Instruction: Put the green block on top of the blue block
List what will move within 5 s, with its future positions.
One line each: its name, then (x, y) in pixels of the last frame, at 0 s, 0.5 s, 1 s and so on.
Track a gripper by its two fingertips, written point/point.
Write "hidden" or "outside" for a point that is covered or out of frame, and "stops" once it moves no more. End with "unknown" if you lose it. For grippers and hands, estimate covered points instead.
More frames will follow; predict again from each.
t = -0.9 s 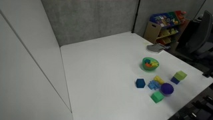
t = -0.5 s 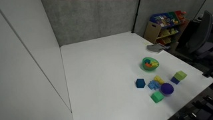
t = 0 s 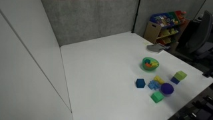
lime green block: (180, 76) (180, 76) (180, 76) (180, 76) (180, 76) (180, 76) (179, 74) (176, 71) (173, 68) (173, 68) (166, 68)
gripper: outside (207, 57)/(200, 63) (201, 65)/(193, 68) (200, 65)/(192, 69) (192, 69)/(183, 71) (186, 72)/(178, 74) (181, 75)/(177, 77) (177, 70)/(174, 72) (172, 67)/(170, 70) (172, 67)/(171, 70) (165, 67)/(165, 71)

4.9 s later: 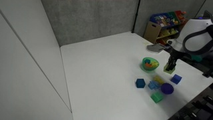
lime green block: (169, 68) (158, 68) (154, 70) (151, 72) (147, 75) (142, 78) (142, 79) stops
gripper: (168, 67)/(167, 71) (156, 67)/(158, 71) (154, 67)/(156, 72) (149, 71)/(152, 75) (143, 73)/(146, 78) (141, 76)/(143, 81) (139, 73)/(142, 82) (138, 65)/(140, 74) (149, 62)/(148, 70) (167, 59)/(163, 64) (187, 49)/(179, 52)

